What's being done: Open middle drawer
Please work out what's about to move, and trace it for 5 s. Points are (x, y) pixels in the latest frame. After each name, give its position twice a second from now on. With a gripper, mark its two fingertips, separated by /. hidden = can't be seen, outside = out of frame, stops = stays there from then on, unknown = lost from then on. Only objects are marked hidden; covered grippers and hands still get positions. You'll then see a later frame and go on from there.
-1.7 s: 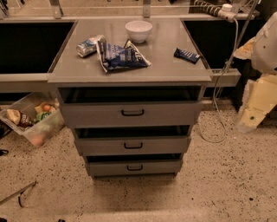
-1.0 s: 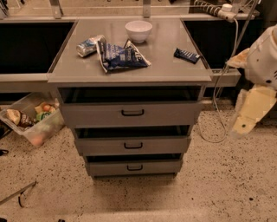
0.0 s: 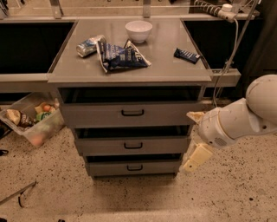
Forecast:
robot gripper: (187, 114)/(185, 173) (182, 122)/(179, 178) (174, 132)/(169, 184) (165, 142)/(157, 190) (160, 145)/(152, 191) (157, 142)/(148, 186) (154, 138)/(145, 180) (153, 137)/(144, 177) (151, 135)/(142, 174) (151, 133)/(141, 169) (152, 131)/(140, 166)

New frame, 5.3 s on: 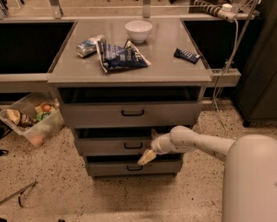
robot gripper: (152, 130)/(140, 163) (150, 133)/(138, 168) (147, 136)/(137, 173) (145, 136)/(135, 173) (142, 129)/(133, 166) (143, 128)/(134, 162) (146, 129)/(136, 160) (147, 129)/(137, 161) (147, 130)/(137, 161) (149, 133)/(139, 164) (148, 135)/(138, 168)

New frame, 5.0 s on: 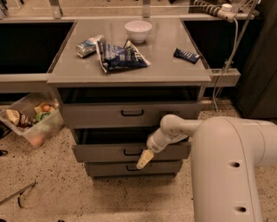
grey drawer with black handle: (132, 145) (133, 147) (133, 150) (133, 152) (133, 153) (133, 155) (133, 156) (133, 161) (133, 165) (134, 166) (134, 171)
robot gripper: (148, 135)/(138, 168) (149, 140)/(139, 171) (150, 143)/(140, 174) (151, 147)/(140, 178) (151, 149)/(138, 181) (150, 153)/(138, 185) (152, 158)/(139, 192) (156, 169)/(141, 205) (158, 177)/(142, 213) (158, 181)/(142, 218) (162, 188)/(145, 220)

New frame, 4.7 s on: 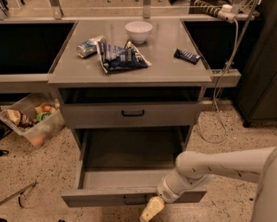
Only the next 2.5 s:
grey drawer with black handle: (134, 168) (134, 172) (135, 175) (135, 178) stops
robot gripper: (159, 183)/(143, 220) (163, 191)/(146, 220) (165, 198)/(148, 220) (166, 203)/(150, 220) (167, 206)/(151, 220) (168, 208)/(152, 220)

